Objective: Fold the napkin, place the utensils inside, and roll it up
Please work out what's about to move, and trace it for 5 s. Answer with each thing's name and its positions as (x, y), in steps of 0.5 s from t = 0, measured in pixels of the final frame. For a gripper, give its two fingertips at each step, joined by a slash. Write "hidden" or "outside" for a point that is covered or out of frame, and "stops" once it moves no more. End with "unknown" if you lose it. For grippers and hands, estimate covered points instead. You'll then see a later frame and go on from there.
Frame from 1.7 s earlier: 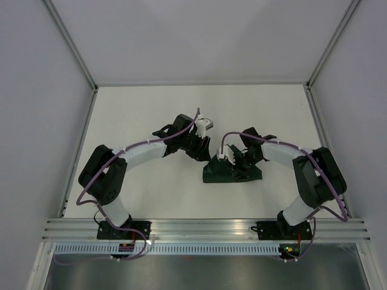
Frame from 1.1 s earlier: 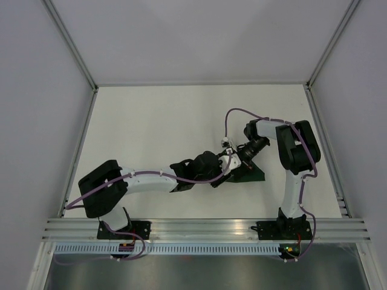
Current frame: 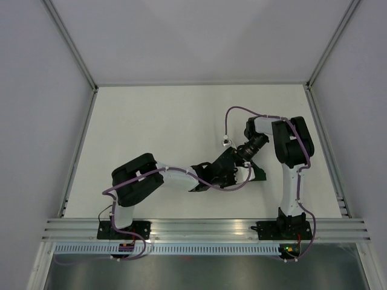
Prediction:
robot's left gripper: (234, 178)/(234, 178) (234, 178)/(234, 178) (234, 177)/(234, 177) (234, 180)/(234, 180) (233, 181)/(233, 181) (232, 181)/(232, 181) (225, 171)/(227, 172) (216, 164)/(218, 166) (230, 173)/(232, 179) (230, 168)/(233, 178) (237, 173)/(238, 176)
robot's right gripper: (236, 180)/(236, 178) (238, 168)/(239, 162) (251, 156)/(256, 145) (243, 184)/(246, 170) (238, 184)/(239, 175) (237, 181)/(237, 177) (237, 180)/(237, 177) (238, 178)/(238, 176) (239, 177)/(239, 176) (240, 176)/(240, 176) (242, 176)/(243, 176)

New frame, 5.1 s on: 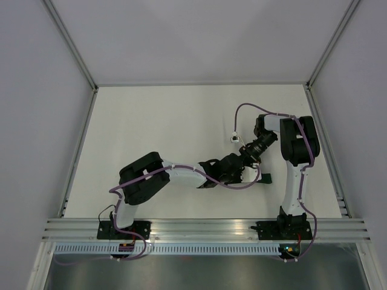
dark green napkin: (242, 173) (244, 175) (246, 171) (240, 172) (236, 177) (234, 177) (233, 172) stops
robot's left gripper: (238, 173)/(238, 177) (239, 176)/(239, 179) (241, 174)/(242, 177) (235, 176)/(236, 177) (231, 181)/(232, 182) (228, 179)/(231, 180) (219, 165)/(222, 167) (211, 160)/(215, 163) (226, 166)/(230, 177) (229, 168)/(232, 178) (230, 170)/(231, 174)
robot's right gripper: (243, 176)/(243, 175) (247, 161)/(249, 156) (265, 152)/(270, 143) (251, 180)/(254, 167) (237, 182)/(238, 170) (236, 179)/(236, 177) (236, 174)/(236, 172) stops

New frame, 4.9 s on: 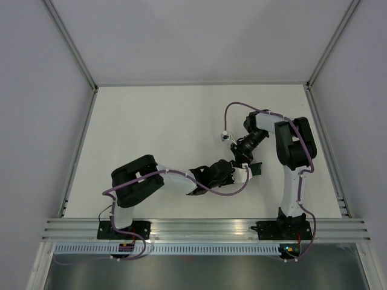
dark green napkin: (233, 172) (234, 171) (234, 170) (233, 168) (232, 169) (231, 172) (229, 170) (227, 166) (223, 159) (215, 153) (210, 150)
robot's left gripper: (230, 169)/(231, 175) (230, 170)/(231, 174) (230, 170)/(231, 173) (230, 168)/(230, 171) (228, 170)/(229, 171) (227, 172)/(229, 174) (226, 170)/(228, 172) (219, 145)/(223, 147) (203, 136)/(209, 137) (200, 151)/(206, 151) (200, 146)/(206, 146)
robot's right gripper: (236, 172)/(236, 171) (236, 171)/(237, 167) (242, 151)/(245, 144) (251, 153)/(256, 144) (242, 171)/(245, 159) (233, 178)/(234, 166) (231, 173)/(232, 170) (230, 170)/(230, 167) (224, 162)/(225, 161) (214, 155)/(215, 154) (207, 151)/(209, 150)

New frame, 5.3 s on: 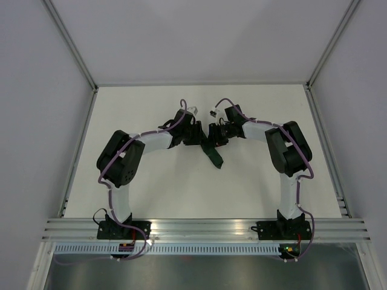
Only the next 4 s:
robot's left gripper: (199, 142)/(206, 142) (201, 139)/(208, 138) (201, 138)/(208, 138) (203, 136)/(209, 136) (203, 136)/(210, 136) (204, 136)/(210, 137) (203, 134)/(211, 135) (199, 123)/(208, 124) (179, 122)/(189, 125)
robot's right gripper: (205, 148)/(208, 148) (204, 148)/(207, 148) (203, 149)/(208, 148) (203, 149)/(209, 149) (206, 149)/(213, 149) (207, 149)/(215, 149) (209, 148)/(216, 148) (213, 140)/(221, 139) (248, 116)/(259, 113)

